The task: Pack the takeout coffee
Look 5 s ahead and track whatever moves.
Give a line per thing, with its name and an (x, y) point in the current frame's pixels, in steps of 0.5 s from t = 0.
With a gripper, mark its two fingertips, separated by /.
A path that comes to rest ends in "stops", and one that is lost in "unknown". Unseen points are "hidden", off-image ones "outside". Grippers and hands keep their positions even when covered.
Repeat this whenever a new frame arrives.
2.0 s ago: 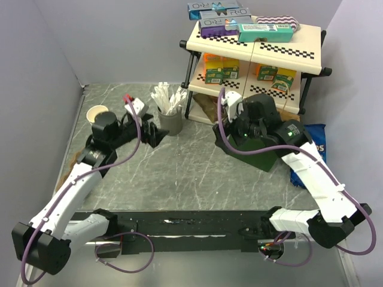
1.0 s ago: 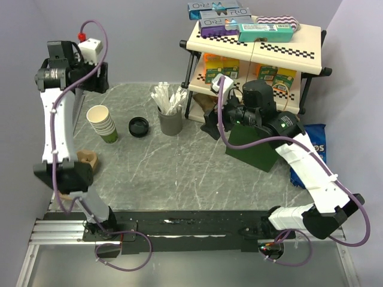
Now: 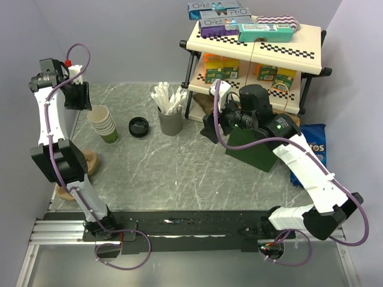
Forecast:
green paper cup: (99, 118) (99, 118) (99, 118) (99, 118) (102, 113) (99, 103) (103, 97) (151, 131) (173, 158) (178, 162) (178, 163)
robot's left gripper: (83, 109)/(92, 109) (85, 109)/(91, 109) (87, 109)/(90, 109) (88, 109)/(91, 109) (90, 107)/(90, 107) (87, 98)/(87, 98) (87, 89)/(87, 89) (156, 130)/(156, 130) (171, 148)/(171, 148) (176, 151)/(176, 152) (175, 135)/(180, 142)
robot's right gripper: (200, 132)/(214, 115) (199, 132)/(213, 115) (198, 132)/(212, 115) (198, 132)/(212, 115) (198, 131)/(212, 115) (197, 131)/(211, 114) (196, 129)/(210, 112) (199, 125)/(214, 109) (205, 131)/(220, 116) (206, 133)/(221, 119) (206, 134)/(221, 119)

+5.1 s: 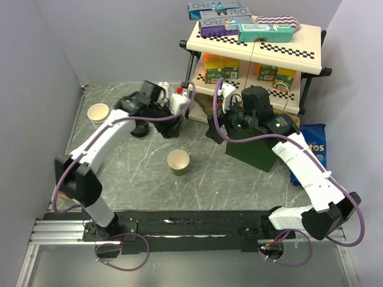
black cup lid: (139, 126) (139, 126) (139, 126) (139, 126) (139, 126) (138, 125) (140, 122) (139, 122) (141, 123) (153, 134) (167, 140)
robot's left gripper: (172, 127)/(178, 135) (126, 108)/(135, 111) (130, 111)/(134, 112) (130, 114)/(134, 115) (131, 117)/(134, 118) (131, 119)/(133, 119) (132, 120)/(132, 120) (131, 115)/(131, 115) (131, 115)/(131, 115) (139, 128)/(139, 128) (160, 130)/(160, 130)
robot's right gripper: (206, 134)/(221, 119) (206, 133)/(220, 118) (204, 131)/(219, 116) (204, 131)/(219, 116) (204, 131)/(218, 116) (203, 131)/(218, 117) (203, 132)/(218, 117) (203, 132)/(217, 117) (202, 132)/(216, 118) (198, 129)/(211, 116) (190, 134)/(200, 122)

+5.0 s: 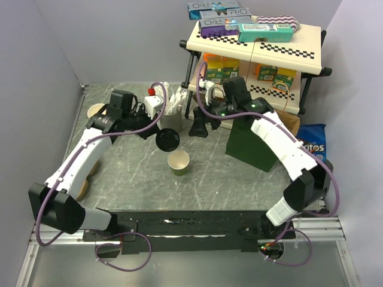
black cup lid: (168, 140) (170, 138) (173, 136) (174, 143) (175, 156) (177, 157) (177, 157) (177, 157) (177, 157) (176, 154) (174, 140)
robot's left gripper: (160, 131)/(160, 131) (163, 127)/(163, 127) (165, 126)/(165, 126) (166, 124)/(166, 124) (165, 122)/(165, 122) (153, 130)/(160, 137) (163, 141)/(170, 144) (166, 144)/(171, 146) (169, 150)/(171, 150) (169, 148)/(169, 148) (168, 129)/(168, 129)
robot's right gripper: (189, 134)/(199, 123) (178, 131)/(187, 125) (176, 132)/(181, 127) (175, 131)/(178, 129) (177, 130)/(178, 129) (187, 140)/(189, 134) (195, 140)/(201, 130) (195, 141)/(202, 129) (195, 141)/(202, 129) (193, 144)/(202, 128) (178, 138)/(188, 126)

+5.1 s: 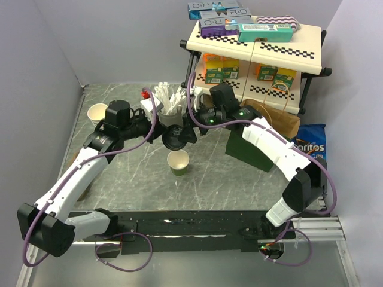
black cup lid: (174, 138) (177, 137) (179, 135) (179, 141) (178, 153) (178, 157) stops
robot's left gripper: (168, 129)/(168, 129) (171, 127)/(171, 127) (165, 122)/(173, 132) (139, 114)/(156, 124) (148, 124)/(163, 129) (156, 133)/(169, 138) (162, 143)/(173, 147) (164, 148)/(174, 153) (164, 151)/(174, 155) stops
robot's right gripper: (178, 139)/(188, 127) (179, 138)/(182, 134) (180, 134)/(181, 132) (185, 148)/(186, 146) (179, 152)/(179, 149) (178, 159)/(178, 154) (180, 163)/(179, 154) (182, 166)/(181, 157) (183, 169)/(182, 158) (182, 170)/(182, 157) (180, 168)/(180, 154)

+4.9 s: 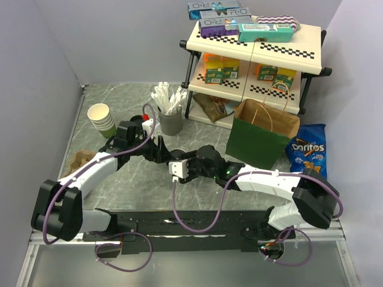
robot's left gripper: (165, 154)/(174, 158) (165, 154)/(174, 158) (165, 155)/(174, 158) (166, 152)/(175, 155) (170, 151)/(178, 155) (173, 150)/(181, 153) (176, 151)/(184, 154) (177, 149)/(185, 153) (176, 149)/(185, 153) (175, 148)/(183, 152) (175, 152)/(183, 156)
robot's right gripper: (181, 169)/(181, 155) (181, 169)/(181, 154) (181, 167)/(183, 151) (185, 152)/(192, 139) (190, 152)/(199, 142) (192, 160)/(201, 151) (189, 163)/(198, 155) (190, 163)/(199, 156) (189, 162)/(199, 156) (187, 161)/(196, 157) (185, 161)/(195, 158)

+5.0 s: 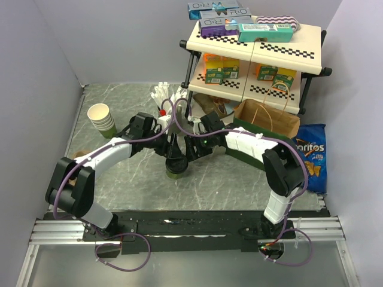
green paper cup: (177, 167) (173, 169) (166, 169) (166, 169) (166, 168) (165, 168) stops
black cup lid: (177, 163) (174, 165) (164, 166) (164, 165) (165, 165) (164, 164) stops
robot's left gripper: (175, 152)/(183, 156) (173, 153)/(181, 157) (167, 148)/(176, 153) (155, 154)/(164, 160) (156, 159)/(164, 163) (159, 156)/(166, 161) (160, 155)/(168, 159) (159, 155)/(167, 160) (156, 150)/(166, 155) (147, 154)/(158, 158) (147, 157)/(157, 159)
robot's right gripper: (185, 161)/(195, 158) (184, 163)/(194, 159) (184, 163)/(194, 159) (183, 164)/(192, 161) (176, 165)/(185, 163) (174, 167)/(183, 165) (173, 168)/(182, 166) (175, 166)/(184, 163) (179, 161)/(187, 158) (169, 153)/(176, 152) (166, 159)/(174, 159)

